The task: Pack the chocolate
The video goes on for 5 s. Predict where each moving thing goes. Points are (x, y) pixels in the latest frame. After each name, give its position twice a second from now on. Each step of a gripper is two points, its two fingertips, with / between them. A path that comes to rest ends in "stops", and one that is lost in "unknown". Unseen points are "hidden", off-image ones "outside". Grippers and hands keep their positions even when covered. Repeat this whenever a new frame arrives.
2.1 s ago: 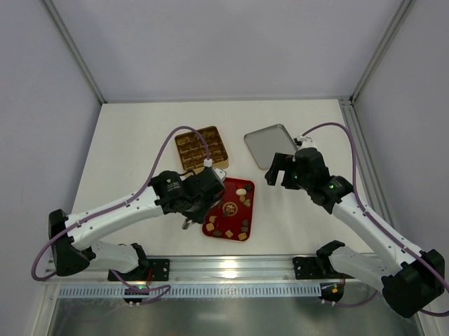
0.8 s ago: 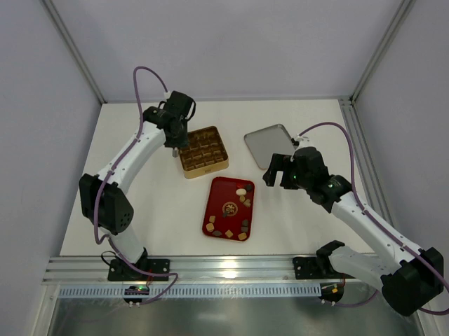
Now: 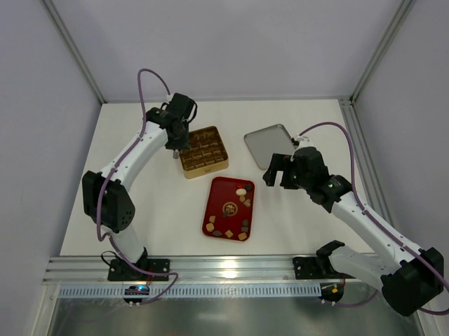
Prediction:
metal tongs: (180, 146) (180, 146) (194, 174) (209, 203) (212, 212) (214, 221) (214, 223) (213, 223) (212, 221) (210, 209) (204, 180)
robot's left gripper: (176, 149)/(182, 149) (174, 149)/(183, 149) (187, 161)/(196, 163) (199, 206)/(208, 209) (206, 220)/(214, 225) (205, 226)/(213, 230) (206, 227)/(213, 231) (207, 226)/(212, 230) (206, 225)/(211, 228) (206, 216)/(211, 219) (199, 187)/(205, 189)

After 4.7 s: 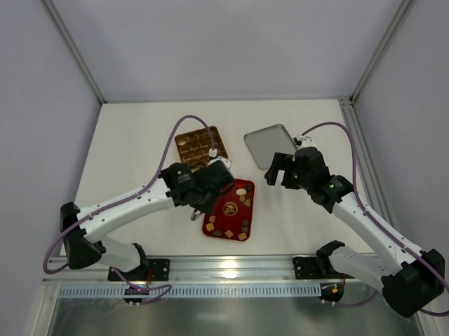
metal tongs: (209, 200) (201, 164) (202, 145) (206, 142) (207, 142) (206, 143) (205, 145) (203, 154) (192, 198) (193, 217) (194, 220)
robot's left gripper: (203, 204)/(209, 207) (196, 172)/(201, 173) (199, 152)/(203, 153) (204, 148)/(209, 149) (203, 148)/(208, 149) (202, 149)/(208, 151) (201, 149)/(208, 151) (197, 158)/(204, 159) (185, 203)/(193, 206) (186, 221)/(194, 224) (186, 226)/(195, 230)

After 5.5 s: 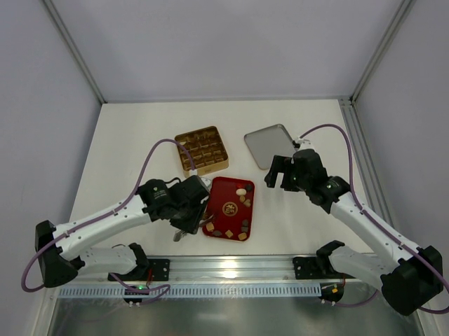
metal tongs: (194, 224) (195, 216) (196, 190) (197, 151) (198, 144) (198, 144) (198, 145) (199, 146) (212, 163) (222, 193) (227, 198)
tan square chocolate: (210, 218) (211, 208) hidden hidden hidden hidden hidden hidden hidden (206, 146) (206, 146)
robot's left gripper: (189, 228)/(196, 231) (190, 223)/(195, 225) (195, 198)/(200, 200) (194, 155)/(199, 156) (195, 149)/(201, 149) (194, 148)/(199, 149) (193, 151)/(200, 152) (193, 151)/(201, 152) (204, 168)/(213, 170) (213, 197)/(222, 201) (216, 201)/(226, 205)

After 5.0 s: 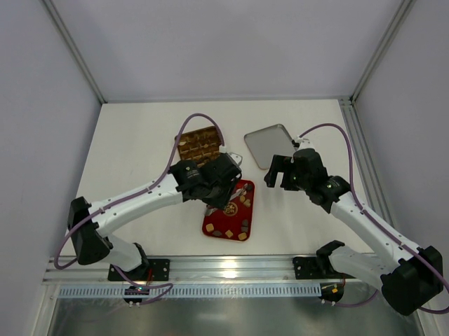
robot's left gripper: (216, 201)/(226, 205) (221, 204)/(230, 209) (222, 207)/(231, 211) (220, 206)/(229, 211) (217, 209)/(226, 213) (219, 210)/(226, 213) (219, 209)/(225, 212) (217, 208)/(223, 211) stops

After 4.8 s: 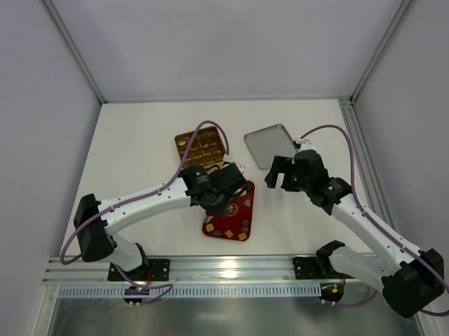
metal tongs: (223, 205) (222, 205) (222, 204) (224, 205) (224, 206) (224, 207) (225, 207) (227, 207) (225, 208) (221, 196) (203, 166)
tan square chocolate: hidden hidden (240, 202) (240, 202) (240, 202) (239, 202) (239, 201) (239, 201) (238, 200) (236, 185) hidden
robot's left gripper: (215, 209)/(221, 212) (215, 209)/(221, 212) (214, 208)/(220, 211) (215, 209)/(222, 213) (217, 210)/(225, 214) (217, 211)/(225, 215) (219, 211)/(227, 215) (220, 212)/(226, 215) (219, 213)/(224, 215) (219, 204)/(224, 207) (197, 172)/(203, 173)

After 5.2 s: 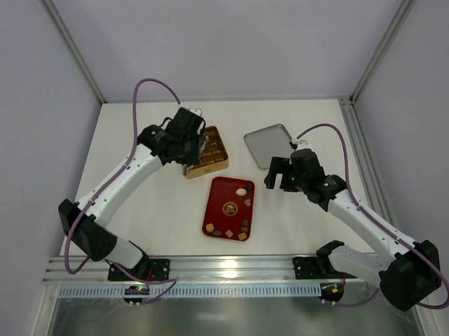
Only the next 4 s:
metal tongs: (196, 154) (189, 148) (188, 153) (187, 156) (187, 156) (185, 151) (160, 136) (149, 144) (145, 159)
robot's left gripper: (192, 160)/(198, 161) (186, 153)/(192, 153) (186, 155)/(191, 156) (184, 161)/(189, 161) (184, 161)/(189, 161) (182, 159)/(190, 159) (157, 141)/(166, 140) (144, 151)/(152, 149) (141, 164)/(152, 159)

